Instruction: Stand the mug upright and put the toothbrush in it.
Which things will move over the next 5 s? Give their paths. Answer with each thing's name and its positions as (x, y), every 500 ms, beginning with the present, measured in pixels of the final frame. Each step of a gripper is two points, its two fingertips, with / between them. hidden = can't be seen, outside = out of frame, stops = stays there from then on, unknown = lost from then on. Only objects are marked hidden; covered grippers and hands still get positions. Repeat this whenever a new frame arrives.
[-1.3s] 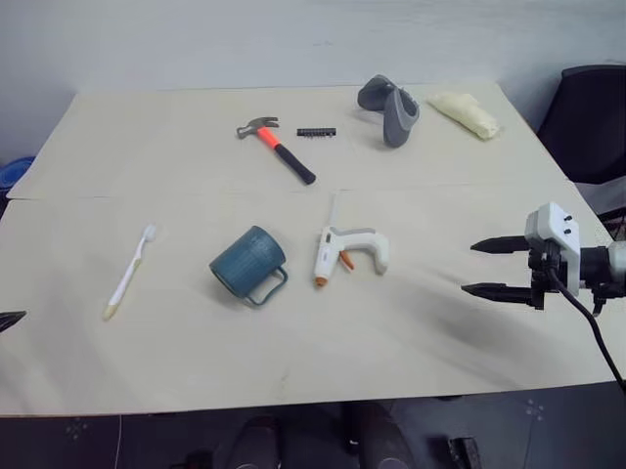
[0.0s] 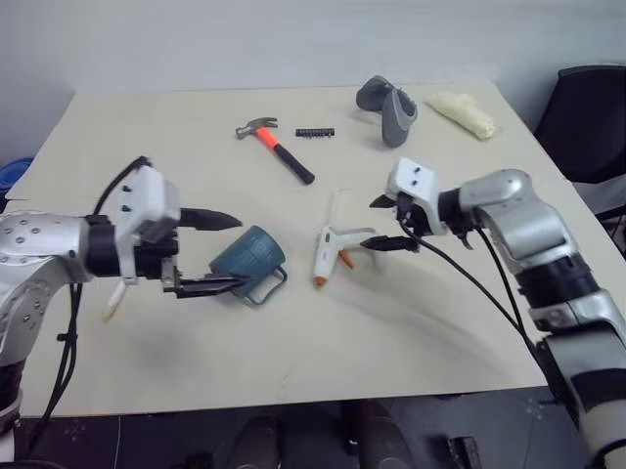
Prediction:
white glue gun: (346, 246) (346, 246) (408, 250) (516, 265) (528, 271) (528, 271) hidden (528, 271) stops
blue mug: (250, 265) (250, 265) (250, 265) (250, 265) (250, 265) (250, 265) (250, 265) (251, 261) (244, 254) (237, 247) (233, 241)
left gripper: (243, 224)/(251, 279) (259, 227)/(268, 284) (279, 228)/(287, 286) (307, 231)/(312, 290) (310, 231)/(312, 291) (229, 224)/(232, 280) (256, 249)/(262, 307) (257, 271)/(268, 323) (247, 269)/(261, 317) (242, 258)/(255, 300) (237, 251)/(248, 283)
right gripper: (369, 206)/(359, 244) (357, 221)/(352, 251) (417, 237)/(414, 259) (528, 261)/(522, 278) (534, 254)/(519, 278) (378, 235)/(370, 282) (355, 245)/(354, 291) (379, 239)/(373, 286) (401, 237)/(390, 284) (400, 243)/(390, 290) (398, 246)/(388, 294)

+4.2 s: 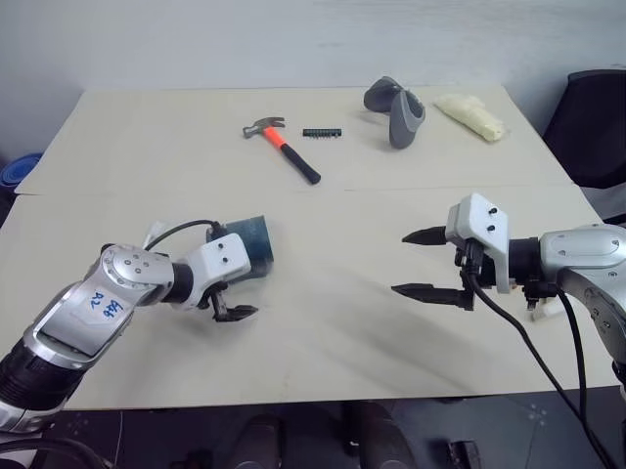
blue mug: (240, 250) (235, 244) (231, 239) (242, 228) (313, 188) (294, 221) (280, 234) stops
white toothbrush: (131, 271) hidden hidden hidden (131, 271) (131, 271) (131, 271) (131, 271) (132, 269) (134, 263) (154, 240)
left gripper: (245, 263)/(259, 310) (240, 255)/(252, 293) (236, 248)/(245, 277) (248, 240)/(255, 258) (325, 216)/(335, 221) (311, 242)/(324, 248) (272, 262)/(299, 278) (187, 261)/(219, 284) (115, 243)/(147, 256) (132, 245)/(149, 254) (160, 231)/(164, 234)
right gripper: (401, 240)/(390, 287) (399, 244)/(389, 292) (397, 248)/(388, 296) (396, 245)/(388, 294) (398, 222)/(388, 267) (400, 222)/(390, 265) (397, 223)/(388, 267) (381, 229)/(374, 274) (365, 232)/(360, 278) stops

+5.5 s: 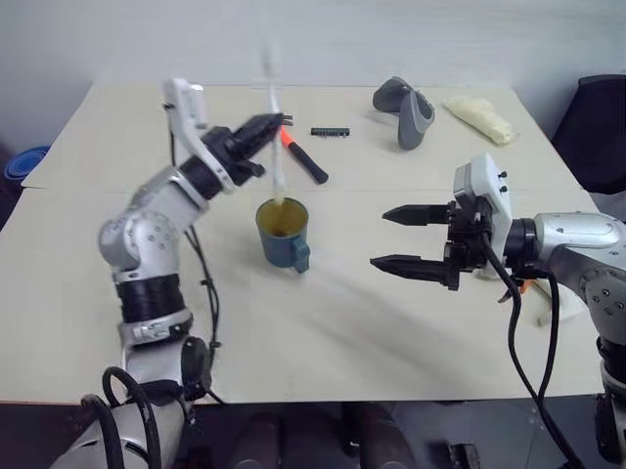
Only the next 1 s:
white toothbrush: (275, 123) (287, 154) (292, 226)
left gripper: (279, 115)/(284, 117) (289, 146)/(296, 150) (232, 154)/(263, 175)

